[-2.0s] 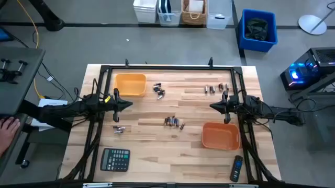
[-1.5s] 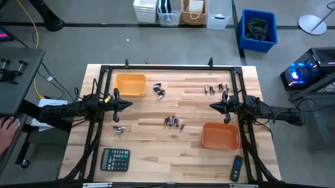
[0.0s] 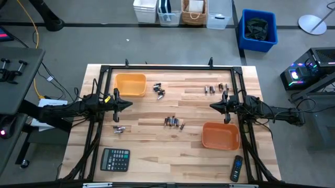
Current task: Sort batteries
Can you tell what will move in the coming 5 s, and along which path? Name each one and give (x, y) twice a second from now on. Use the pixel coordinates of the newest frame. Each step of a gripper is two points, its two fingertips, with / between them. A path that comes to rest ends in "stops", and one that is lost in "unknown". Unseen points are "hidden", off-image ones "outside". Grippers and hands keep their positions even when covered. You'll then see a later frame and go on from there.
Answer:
robot's right gripper: (210, 105)/(210, 105) (210, 105)/(210, 105) (210, 105)/(210, 105) (210, 105)/(210, 105) (210, 105)/(210, 105) (210, 105)/(210, 105) (224, 80)/(224, 80) (205, 91)/(205, 91) (201, 88)/(206, 87) (202, 91)/(207, 90) (201, 97)/(202, 97)

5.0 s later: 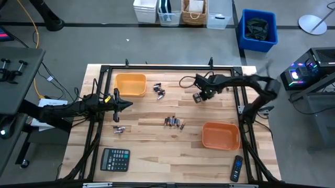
silver battery: hidden hidden hidden (214, 89) (214, 89) (214, 89) (215, 89) hidden hidden hidden (218, 137)
robot's right gripper: (201, 97)/(202, 97) (209, 125)/(209, 125) (216, 142)/(219, 138) (211, 100)/(217, 98) (212, 90)/(218, 89) (212, 89)/(218, 88) (213, 91)/(216, 91) (217, 89)/(218, 89) (211, 109)/(212, 109) (217, 136)/(219, 134) (213, 104)/(219, 102)

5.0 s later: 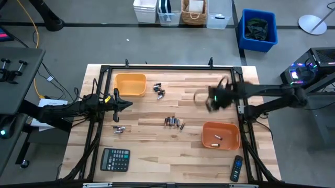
silver battery: (218, 137) (220, 133) (221, 131) (221, 131) (221, 131) (221, 131) hidden hidden (221, 131) stops
silver battery: (222, 87) (222, 87) (222, 87) (222, 87) hidden hidden hidden hidden (207, 139) stops
black and copper battery: hidden (220, 87) (220, 87) (220, 87) (219, 87) (216, 86) (209, 82) (205, 79) (202, 77) stops
black and copper battery: hidden (227, 87) (227, 87) (227, 87) (225, 88) (223, 89) (220, 89) stops
robot's right gripper: (213, 104)/(219, 102) (224, 81)/(229, 82) (226, 87)/(231, 87) (224, 90)/(227, 90) (224, 92)/(226, 91) (221, 91)/(222, 91) (215, 131)/(216, 130) (213, 141)/(216, 137) (181, 124)/(186, 120) (176, 121)/(182, 119) (179, 121)/(183, 120)

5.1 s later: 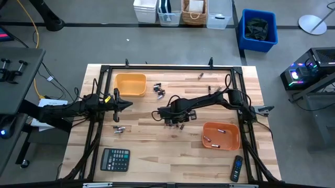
black and copper battery: (157, 85) (157, 85) (157, 85) (157, 85) (157, 85) (157, 85) hidden hidden hidden (155, 72) (155, 70)
silver battery: (157, 88) (157, 88) (157, 88) (157, 88) (157, 88) (157, 88) hidden hidden hidden hidden (155, 74)
black and copper battery: (158, 90) (158, 90) (158, 90) (158, 90) (158, 90) (158, 90) hidden hidden hidden hidden (156, 77)
robot's right gripper: (178, 121)/(182, 120) (176, 123)/(181, 123) (179, 120)/(180, 120) (201, 125)/(203, 125) (209, 133)/(215, 132) (166, 95)/(172, 93) (159, 99)/(160, 93) (158, 102)/(159, 96) (157, 95)/(159, 88) (160, 95)/(162, 90) (163, 98)/(163, 97)

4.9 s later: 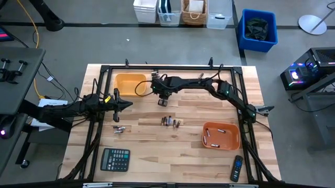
silver battery: (215, 146) (215, 146) (215, 146) (215, 146) (215, 145) (215, 142) (216, 139) stops
robot's right gripper: (163, 97)/(164, 96) (157, 98)/(158, 97) (171, 115)/(171, 114) (205, 132)/(206, 132) (210, 142)/(215, 139) (173, 127)/(178, 126) (167, 115)/(173, 114) (169, 116)/(174, 116) (170, 118)/(174, 118) (171, 118)/(172, 118) (172, 108)/(172, 108)

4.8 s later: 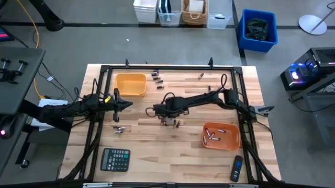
black and copper battery: (162, 122) (156, 121) (152, 121) (148, 121) stops
black and copper battery: (164, 121) (158, 121) (154, 121) stops
silver battery: (166, 122) (160, 122) (156, 122) (155, 122) (156, 122) (157, 122) stops
silver battery: (170, 120) (173, 120) (173, 120) hidden hidden hidden hidden hidden (215, 142) stops
black and copper battery: (174, 123) (175, 123) (175, 123) (175, 124) (178, 125) (180, 126) stops
black and copper battery: (178, 124) (178, 124) (178, 124) (178, 124) (181, 126) (187, 130) (192, 134) (197, 137) stops
robot's left gripper: (133, 104)/(133, 104) (133, 104)/(133, 104) (133, 104)/(133, 104) (133, 104)/(133, 104) (133, 104)/(133, 104) (133, 104)/(133, 104) (133, 104)/(133, 104) (132, 103)/(132, 103) (120, 88)/(120, 88) (133, 124)/(133, 124) (130, 134)/(131, 135)
robot's right gripper: (172, 112)/(172, 112) (169, 111)/(169, 111) (171, 113)/(176, 111) (172, 117)/(178, 115) (179, 111)/(180, 110) (202, 123)/(203, 123) (217, 136)/(219, 135) (210, 133)/(217, 131) (204, 113)/(212, 113) (199, 103)/(206, 101) (199, 103)/(204, 98)

